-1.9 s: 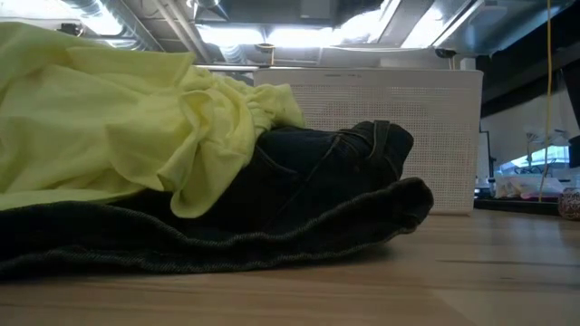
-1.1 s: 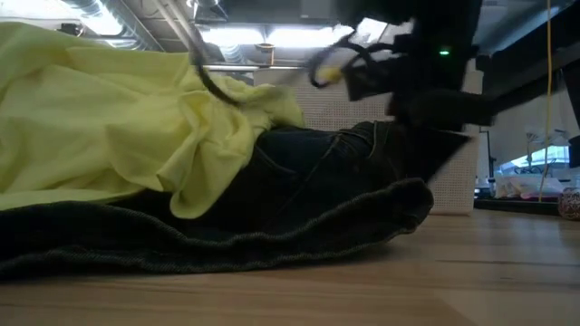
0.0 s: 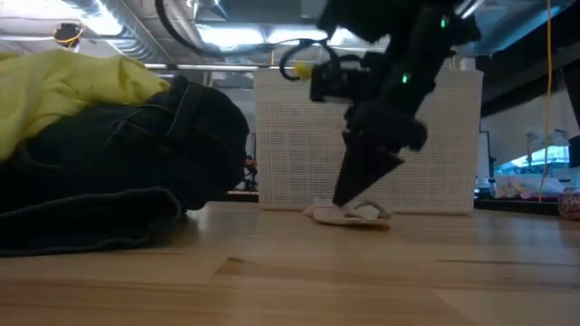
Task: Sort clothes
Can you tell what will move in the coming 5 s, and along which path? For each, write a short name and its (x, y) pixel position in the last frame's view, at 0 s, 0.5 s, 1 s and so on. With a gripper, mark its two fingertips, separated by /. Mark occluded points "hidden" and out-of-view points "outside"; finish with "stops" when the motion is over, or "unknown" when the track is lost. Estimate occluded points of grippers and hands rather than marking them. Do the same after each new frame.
small beige sock: (348, 214) (349, 211) (356, 207) (349, 135) (342, 62) (363, 35) (373, 64) (371, 80) hidden hidden hidden
robot's right gripper: (335, 200)/(336, 192) (342, 220)/(344, 214) (355, 214)/(354, 213) (341, 143)/(341, 143) (348, 42)/(349, 43) (374, 12)/(375, 12) (371, 55)/(372, 55) (368, 71)/(372, 73) (359, 23)/(368, 33) outside/(337, 3) (284, 4)/(284, 24)

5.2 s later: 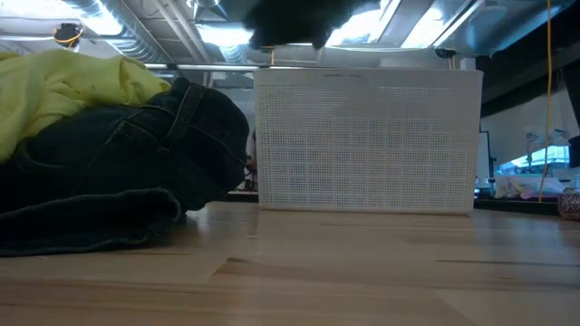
dark denim jeans: (116, 168) (117, 170) (125, 173) (159, 179) (194, 184) (236, 181) (245, 179) stops
yellow shirt: (53, 100) (54, 100) (62, 103) (95, 113) (128, 123) (159, 132) (165, 134) (164, 131) (163, 127) (162, 129) (158, 133)
robot's right gripper: (248, 23)/(251, 41) (212, 79)/(221, 87) (195, 124)/(208, 128) (262, 194)/(264, 191) (369, 230)/(360, 222) (456, 193)/(433, 182) (395, 89)/(382, 93) (278, 36)/(275, 50) (242, 7)/(251, 19) (261, 5)/(265, 29) (240, 82)/(244, 71)

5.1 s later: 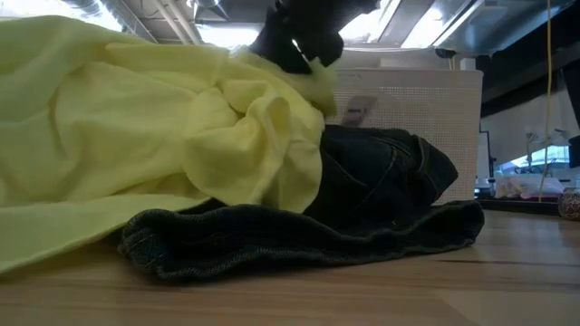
yellow shirt: (158, 134) (158, 134) (160, 131) (208, 97) (256, 63) (301, 38) (336, 45) (371, 53) (374, 94) (370, 143) (369, 136)
robot's right gripper: (232, 81)/(239, 68) (226, 93)/(234, 94) (239, 72)/(239, 73) outside outside outside outside outside (362, 17)/(364, 16) (358, 101)/(360, 101) (356, 112)/(364, 112)

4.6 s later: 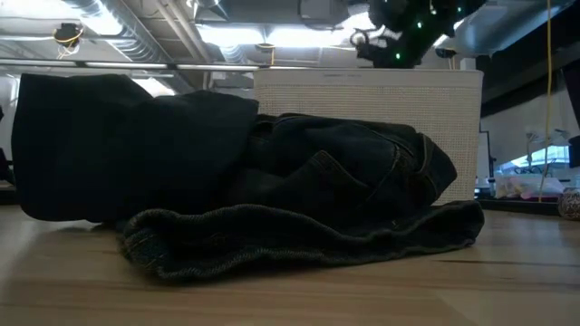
yellow shirt: (370, 148) (369, 133) (368, 122) (367, 119) (367, 130) (367, 150) stops
robot's right gripper: (359, 111)/(361, 111) (353, 96)/(362, 97) (350, 33)/(360, 38) (360, 29)/(368, 32) (375, 19)/(381, 20) (376, 7)/(378, 21) outside/(337, 14) (326, 90)/(321, 94) (301, 127)/(306, 120) (299, 104)/(307, 99) (294, 139)/(301, 148)

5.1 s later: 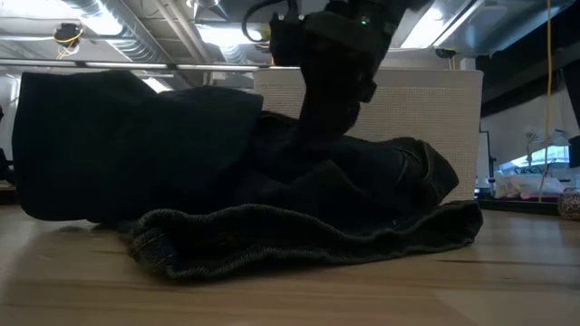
dark denim jeans: (243, 180) (222, 187) (207, 179) (217, 175) (214, 152) (211, 128) (235, 142) (266, 154) (326, 154) (322, 166) (322, 167)
robot's right gripper: (298, 149)/(304, 160) (274, 135)/(279, 148) (255, 184)/(262, 191) (273, 200)/(274, 199) (274, 148)/(274, 147) (283, 5)/(284, 6) outside outside outside (384, 88)/(387, 88) (382, 50)/(394, 50)

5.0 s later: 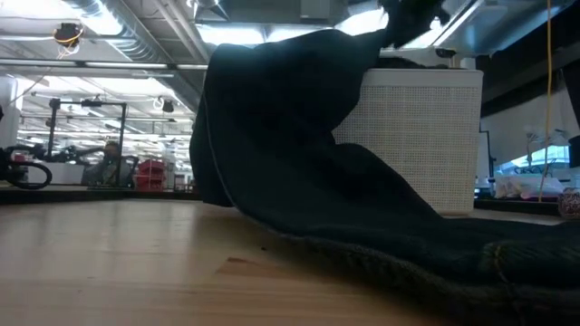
dark denim jeans: (322, 167) (322, 167) (322, 167) (322, 167) (302, 149) (299, 86) (336, 67) (361, 64) (365, 81) (362, 96) (361, 103)
robot's right gripper: (382, 50)/(394, 50) outside (411, 35)/(403, 56) (347, 137)/(350, 132) (280, 67)/(290, 72) outside outside outside (357, 64)/(358, 64) (337, 130)/(338, 129) (333, 104)/(341, 106)

